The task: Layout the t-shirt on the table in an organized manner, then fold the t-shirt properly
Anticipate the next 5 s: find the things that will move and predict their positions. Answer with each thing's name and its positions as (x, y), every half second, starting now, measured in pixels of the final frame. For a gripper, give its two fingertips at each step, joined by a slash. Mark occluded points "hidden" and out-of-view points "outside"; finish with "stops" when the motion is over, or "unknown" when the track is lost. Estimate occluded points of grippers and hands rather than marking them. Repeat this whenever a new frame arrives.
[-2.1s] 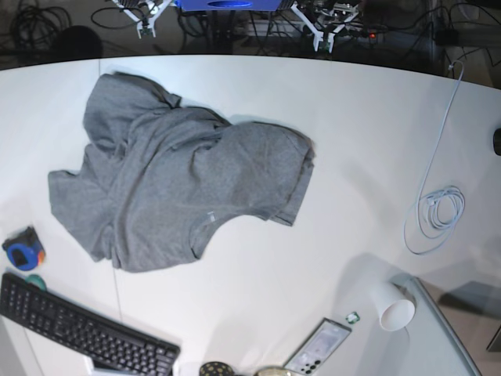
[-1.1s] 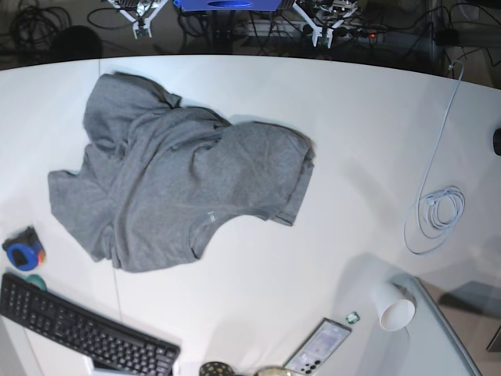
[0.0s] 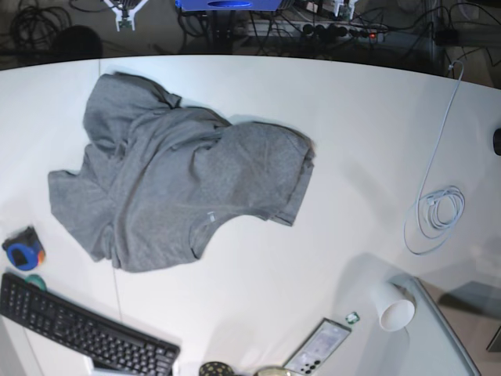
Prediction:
robot's left gripper: outside (379, 29)/(379, 29) (405, 149)/(405, 149) (346, 215)/(325, 216) (298, 233)/(278, 230) (287, 233)/(267, 228) (288, 234)/(270, 224) (283, 234)/(266, 222) (275, 221)/(259, 209) (248, 225)/(247, 223) (231, 169)/(229, 167)
robot's right gripper: outside (101, 23)/(101, 23) (87, 130)/(86, 130) (110, 213)/(83, 215) (139, 203)/(96, 210) (139, 198)/(97, 205) (139, 196)/(97, 203) (150, 197)/(108, 203) (153, 200)/(111, 206) (152, 200)/(109, 206) (82, 207)/(42, 205)

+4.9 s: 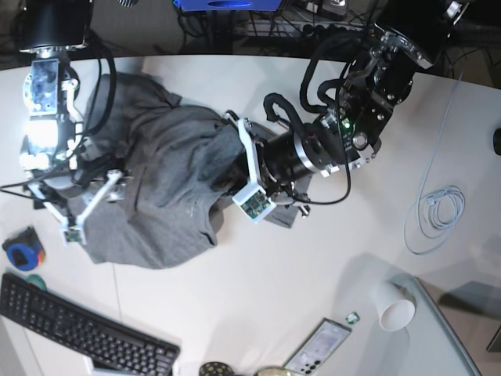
grey t-shirt: (166, 176) (169, 177) (172, 178) (174, 178) (189, 179) (224, 202) (235, 237) (211, 246) (202, 254) (191, 248) (176, 233)
robot's left gripper: (224, 188)/(222, 186) (236, 109)/(235, 107) (232, 111)/(231, 109) (233, 110)/(232, 108) (275, 128)/(274, 126) (377, 221)/(375, 220) (391, 285)/(391, 285) (286, 224)/(286, 224) (225, 205)/(225, 205) (240, 213)/(239, 213) (253, 219)/(253, 219)
robot's right gripper: (107, 204)/(66, 206) (160, 231)/(122, 255) (243, 211)/(210, 238) (236, 208)/(219, 220) (238, 250)/(237, 251) (264, 352)/(262, 354) outside outside (159, 373)/(157, 374) (63, 259)/(61, 260) (50, 183)/(44, 183)

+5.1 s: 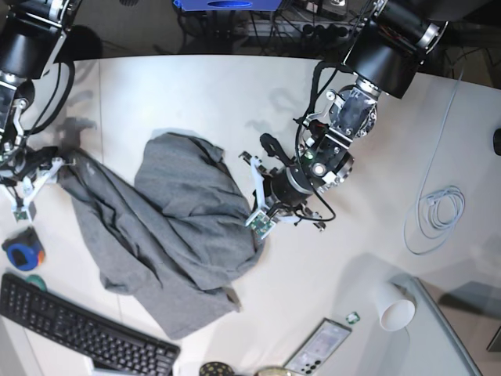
grey t-shirt: (173, 230) (173, 230) (174, 230) (183, 225) (186, 224) (186, 224) (186, 224) (186, 224) (185, 224) (180, 223) (171, 227)
robot's left gripper: (260, 214)/(260, 213) (242, 216)/(242, 216) (254, 197)/(253, 197) (268, 190)/(268, 190) (255, 208)/(255, 208) (267, 199)/(267, 199) (352, 194)/(352, 194) (369, 181)/(369, 181) (369, 180)/(369, 180) (286, 183)/(286, 183) (236, 184)/(236, 184)
robot's right gripper: (55, 184)/(35, 184) (112, 221)/(84, 234) (102, 230)/(100, 230) (98, 230)/(89, 233) (71, 226)/(70, 227) (52, 234)/(38, 233) (102, 224)/(78, 227) (134, 224)/(110, 226) (114, 235)/(113, 236) (89, 253)/(87, 254) (83, 268)/(82, 269)

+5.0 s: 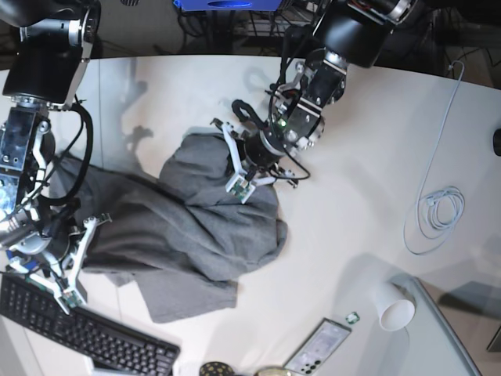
grey t-shirt: (172, 226) (165, 232) (181, 212) (195, 214) (213, 198) (229, 188) stops
robot's left gripper: (235, 178)/(234, 178) (270, 231)/(270, 231) (295, 227)/(295, 227) (310, 248)/(309, 248) (329, 213)/(329, 213) (346, 205)/(346, 205) (339, 210)/(339, 210) (369, 224)/(369, 224) (404, 191)/(404, 191) (408, 185)/(408, 185) (407, 185)/(407, 185)
robot's right gripper: (84, 267)/(82, 268) (47, 230)/(45, 231) (99, 159)/(97, 160) (171, 138)/(170, 140) (210, 88)/(210, 90) (164, 156)/(142, 175) (174, 109)/(154, 132) (151, 143)/(127, 164) (181, 158)/(156, 171) (156, 163)/(134, 159) (184, 188)/(168, 179)

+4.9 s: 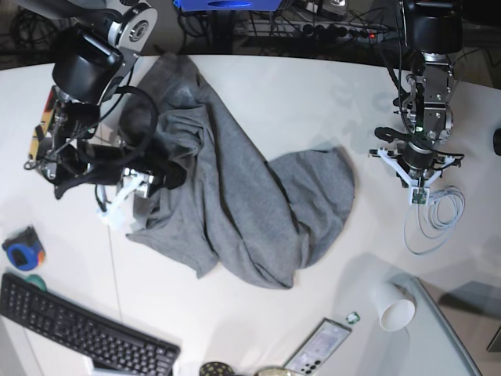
grey t-shirt: (232, 187) (232, 187) (232, 187) (232, 187) (232, 187) (232, 187) (231, 188) (228, 190) (223, 194) (215, 200) (208, 213)
robot's left gripper: (407, 185)/(407, 185) (408, 184)/(408, 184) (408, 184)/(408, 184) (408, 183)/(407, 183) (408, 183)/(408, 183) (408, 182)/(407, 182) (408, 182)/(407, 182) (408, 183)/(408, 183) (345, 195)/(345, 195) (249, 195)/(249, 195) (213, 224)/(213, 224)
robot's right gripper: (179, 186)/(162, 178) (173, 175)/(156, 165) (184, 168)/(169, 157) (185, 187)/(174, 179) (174, 165)/(159, 155) (186, 182)/(172, 169) (175, 181)/(171, 177) (151, 220)/(151, 219) (119, 282)/(119, 282) (101, 300)/(101, 300) (127, 269)/(126, 269)

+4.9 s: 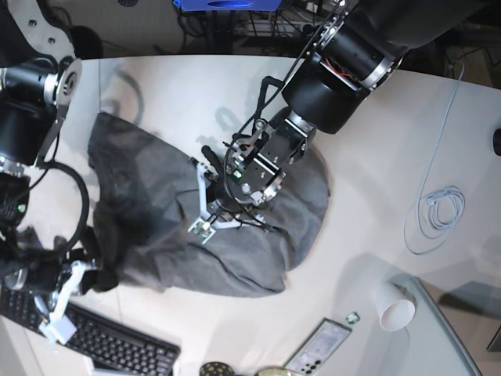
grey t-shirt: (207, 215) (211, 208) (206, 194) (215, 183) (212, 164) (212, 163) (220, 160) (227, 157) stops
robot's left gripper: (215, 211)/(215, 211) (304, 232)/(304, 232) (315, 185)/(315, 185) (352, 192)/(352, 192) (387, 220)/(387, 220) (336, 172)/(336, 172) (353, 183)/(353, 183) (393, 195)/(393, 195) (415, 173)/(415, 173) stops
robot's right gripper: (114, 290)/(113, 290) (133, 215)/(132, 215) (149, 130)/(149, 130) (109, 106)/(109, 106) (95, 80)/(94, 80) (99, 81)/(99, 81) (119, 77)/(106, 82) (145, 145)/(123, 160) (145, 153)/(122, 170) (136, 165)/(134, 166) (134, 137)/(132, 139)

